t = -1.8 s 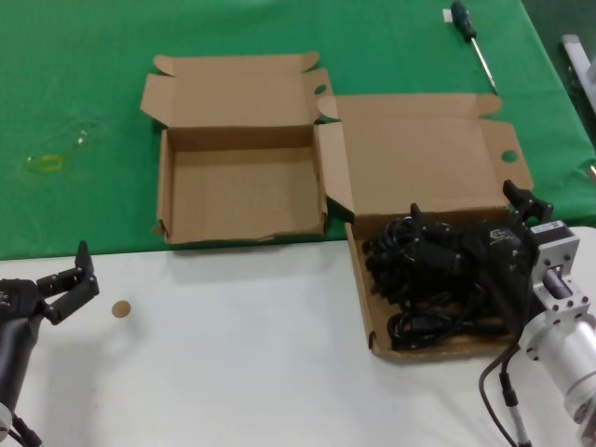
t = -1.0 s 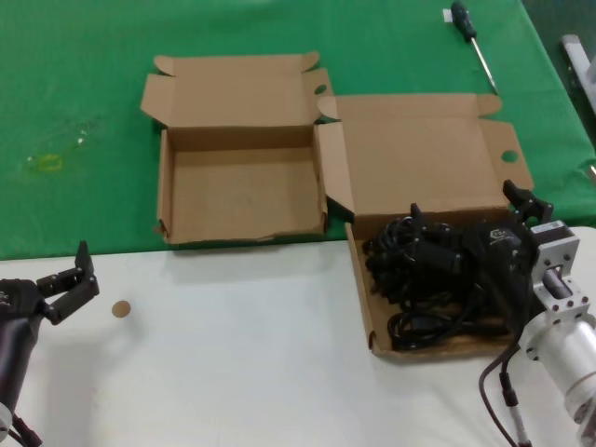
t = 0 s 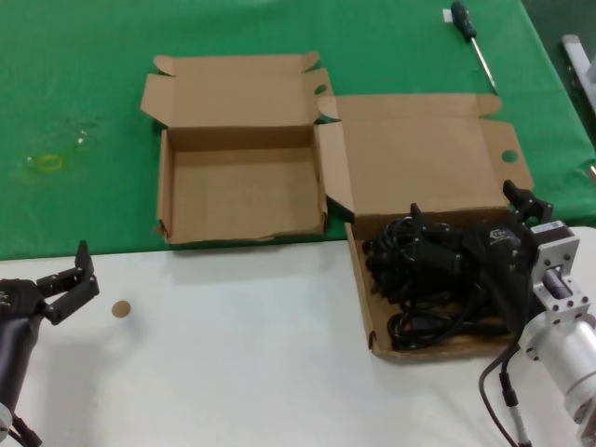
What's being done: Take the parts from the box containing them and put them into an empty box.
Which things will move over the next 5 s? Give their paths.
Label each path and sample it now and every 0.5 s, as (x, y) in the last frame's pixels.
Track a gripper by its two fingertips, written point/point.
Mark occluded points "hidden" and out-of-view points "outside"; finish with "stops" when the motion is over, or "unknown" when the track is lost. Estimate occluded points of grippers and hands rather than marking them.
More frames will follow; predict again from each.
black coiled power cord: (441, 254) (441, 254) (441, 254) (441, 254) (441, 254) (441, 254) (441, 254) (432, 238) (417, 211) (402, 183) (306, 164)
robot's left gripper: outside/(84, 243) outside/(81, 241) outside/(71, 236) (16, 234)/(54, 232) (29, 232)/(43, 231) stops
robot's right gripper: (418, 210)/(507, 188) (421, 209)/(510, 186) (429, 244)/(507, 192) (471, 285)/(512, 197) (489, 301)/(502, 205) (468, 294)/(478, 209) (449, 296)/(454, 232) (450, 268)/(452, 241) (461, 238)/(462, 223) (402, 198)/(404, 184) (308, 177)/(310, 162)

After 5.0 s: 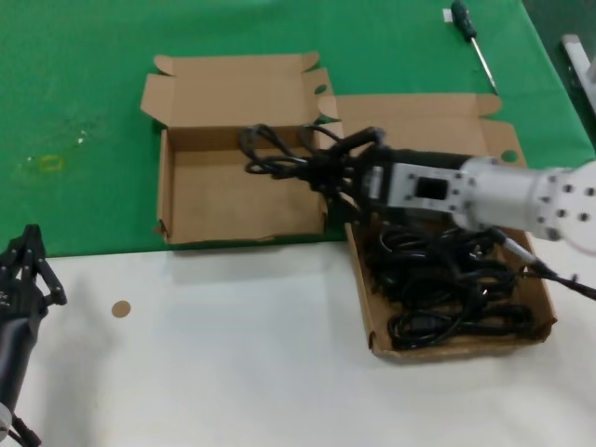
black coiled power cord: (306, 164) (242, 161) (232, 160) (233, 160) (243, 170) (247, 178) stops
robot's left gripper: (32, 231)/(40, 231) (32, 231)/(40, 231) (32, 231)/(40, 231) (32, 231)/(40, 231) (32, 231)/(40, 231) (32, 231)/(40, 231) (31, 231)/(41, 231) (24, 233)/(47, 231) (1, 239)/(66, 234) outside/(78, 239) outside/(83, 242)
robot's right gripper: (308, 177)/(310, 162) (244, 175)/(245, 161) (230, 173)/(232, 160) (233, 169)/(235, 156) (237, 172)/(240, 150) (244, 173)/(251, 127) (250, 179)/(263, 107) (259, 191)/(291, 113) (282, 197)/(335, 128) (319, 201)/(387, 147) (366, 207)/(445, 168)

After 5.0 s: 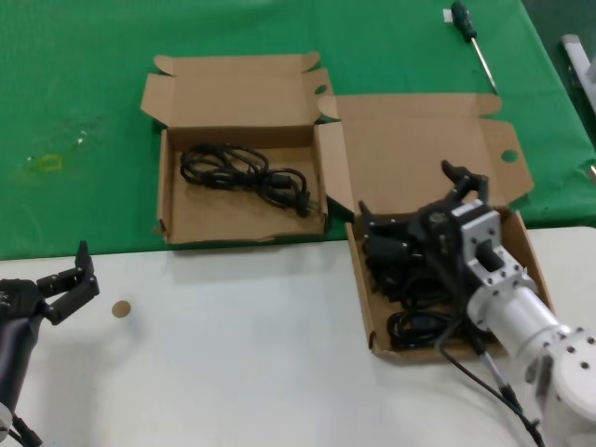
robot's right gripper: (366, 207)/(445, 168) (416, 212)/(504, 189) (421, 213)/(509, 191) stops

